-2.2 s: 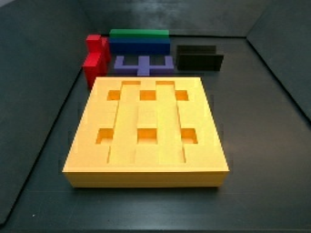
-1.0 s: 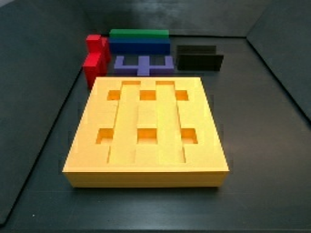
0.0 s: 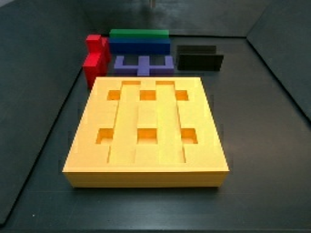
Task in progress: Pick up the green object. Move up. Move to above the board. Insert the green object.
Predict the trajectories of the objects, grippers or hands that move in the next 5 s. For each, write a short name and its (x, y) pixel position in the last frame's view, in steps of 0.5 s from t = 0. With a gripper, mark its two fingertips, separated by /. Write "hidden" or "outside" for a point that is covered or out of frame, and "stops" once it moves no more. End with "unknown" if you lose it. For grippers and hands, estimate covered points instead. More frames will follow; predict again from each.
robot gripper: (153, 8)/(137, 0) (147, 13)/(133, 2) (145, 20)/(137, 8) (146, 27)/(144, 17) (147, 32)/(146, 22) (144, 36)/(144, 26) (142, 39)/(141, 29) (139, 39)/(139, 31) (138, 39)/(138, 33) (137, 39)/(137, 34) (136, 37)/(136, 32)

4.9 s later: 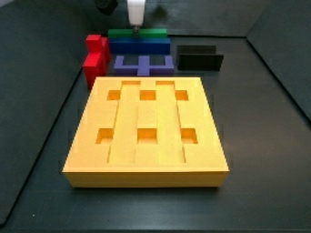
green rectangular bar: (138, 36) (138, 31) (138, 26) (138, 15) hidden hidden hidden hidden hidden hidden (142, 0)
robot gripper: (136, 38)/(136, 33) (136, 33)/(136, 28) (137, 28)/(136, 23) (137, 17)/(137, 12) outside outside outside outside outside outside outside

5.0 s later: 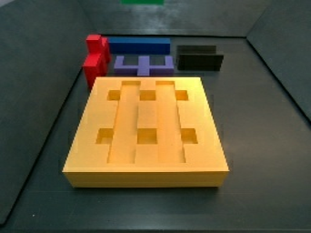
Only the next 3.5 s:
green rectangular bar: (142, 0) (136, 33) (134, 67) (133, 90) (129, 103) (124, 111) (123, 113) (123, 114)
robot gripper: outside (157, 23)/(121, 22) (152, 63)/(120, 62) (149, 86)/(120, 85) (144, 100)/(117, 99) (138, 107)/(112, 106) (137, 109)/(110, 108) (137, 110)/(110, 109)

